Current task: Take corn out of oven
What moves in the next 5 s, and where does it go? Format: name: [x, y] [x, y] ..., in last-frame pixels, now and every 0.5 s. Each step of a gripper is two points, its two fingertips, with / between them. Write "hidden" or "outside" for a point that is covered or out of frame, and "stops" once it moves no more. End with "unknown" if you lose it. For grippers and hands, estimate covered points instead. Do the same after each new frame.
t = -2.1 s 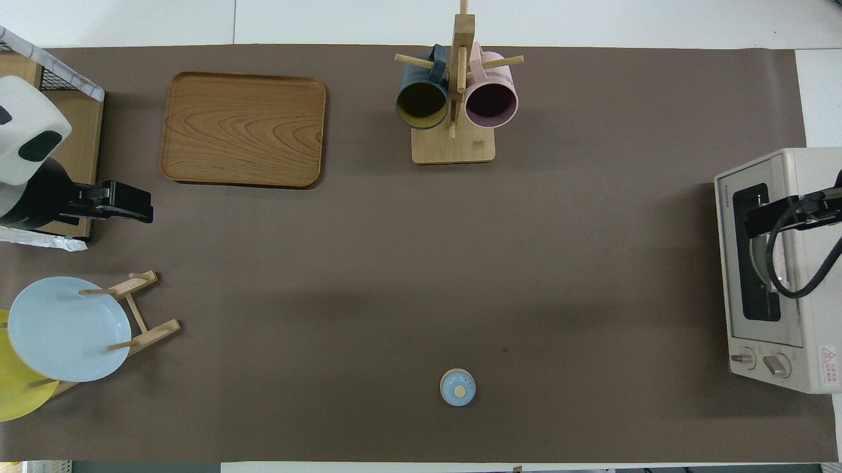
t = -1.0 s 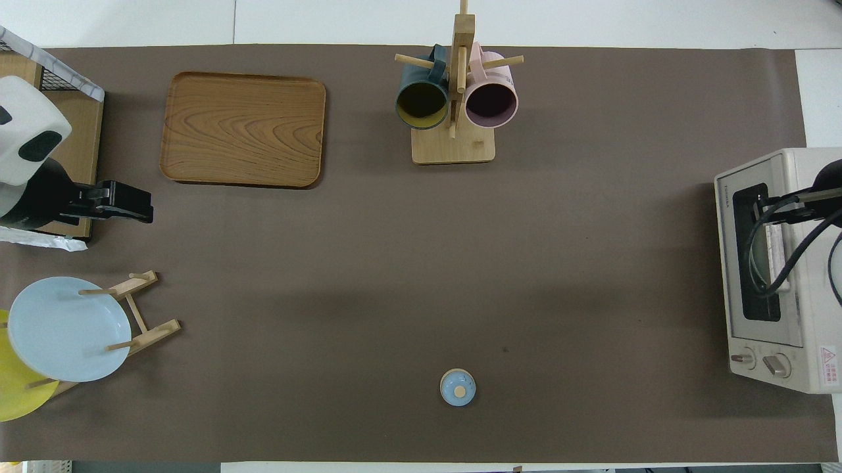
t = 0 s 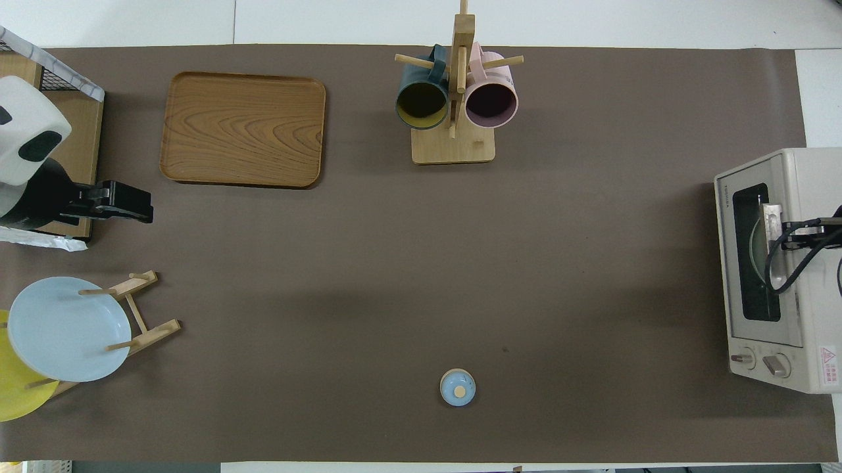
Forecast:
toaster oven door: [759, 250] [743, 250] [727, 251] [709, 252] [691, 256] [684, 258] stops
robot's right gripper: [791, 241]/[791, 241] [786, 245]/[785, 245] [755, 244]/[755, 244] [677, 240]/[677, 240] [646, 238]/[646, 238] [630, 235]/[629, 235] [639, 223]/[621, 224] [706, 252]/[681, 249] [717, 264]/[691, 263] [705, 263]/[698, 263] [649, 240]/[647, 241]

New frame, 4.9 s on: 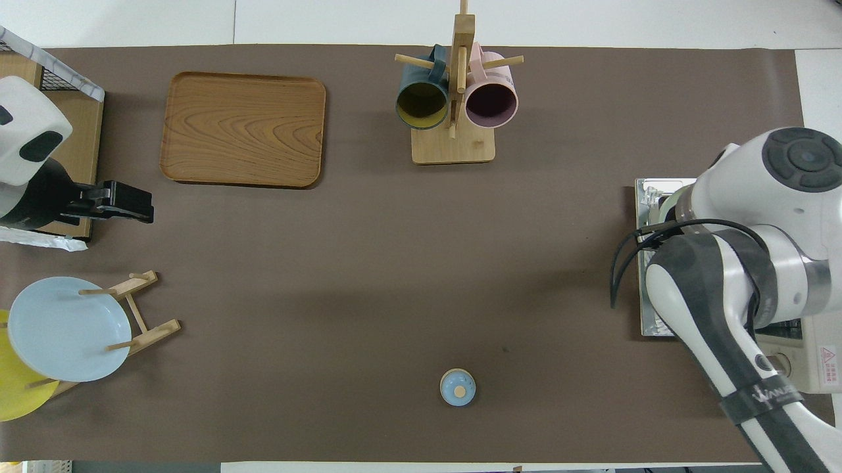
toaster oven door: [684, 258] [684, 258] [684, 258] [684, 258] [684, 258] [684, 258] [684, 258] [684, 258] [706, 255] [731, 253] [756, 250]
pale green plate: hidden [550, 236] [455, 257] [449, 259] hidden [449, 259] stops
yellow corn cob: hidden hidden [470, 259] hidden hidden [453, 260] [453, 260] [456, 260] [435, 246] [410, 231] [385, 215]
robot's left gripper: [145, 212]/[74, 216] [145, 212]/[74, 216] [144, 212]/[74, 216] [144, 211]/[73, 215] [153, 212]/[83, 214] [298, 241]/[234, 242] [448, 268]/[394, 270] [469, 237]/[422, 238] [470, 245]/[425, 243] [457, 242]/[431, 241] [369, 180]/[340, 182]
robot's right gripper: [663, 245]/[661, 245] [516, 238]/[514, 239] [413, 255]/[412, 255] [418, 245]/[405, 242] [491, 218]/[490, 218] [587, 241]/[587, 241] [630, 250]/[630, 250] [635, 251]/[635, 251] [673, 247]/[672, 248] [770, 244]/[770, 244] [791, 250]/[790, 250]

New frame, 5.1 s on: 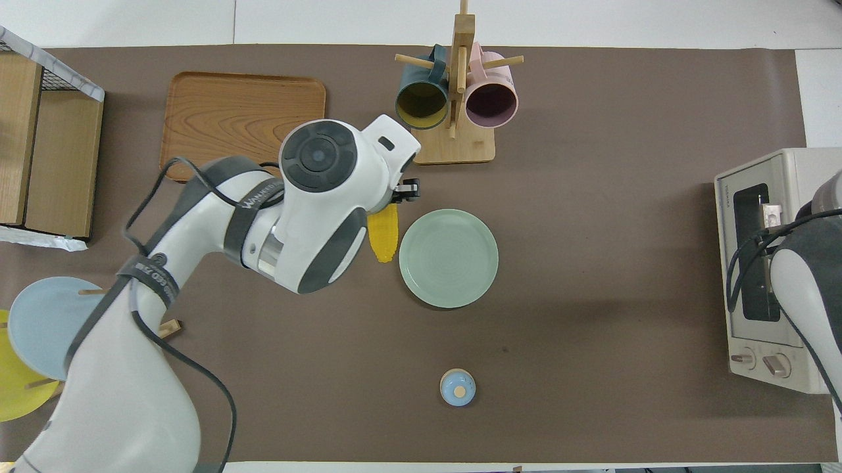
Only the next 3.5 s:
yellow corn cob: [382, 213] [245, 151] [228, 132] [230, 123] stops
robot's left gripper: [348, 170]/[319, 173] [244, 135]/[216, 136] [241, 115]/[215, 116] [242, 112]/[211, 113] [231, 106]/[182, 106] [167, 135]/[103, 137] [94, 224]/[15, 230] [116, 221]/[43, 227]
robot's right gripper: [795, 248]/[790, 249] [804, 241]/[756, 248] [804, 240]/[735, 247] [792, 231]/[723, 240] [796, 224]/[726, 233] [812, 224]/[741, 231] [816, 214]/[744, 222] [821, 211]/[748, 218]

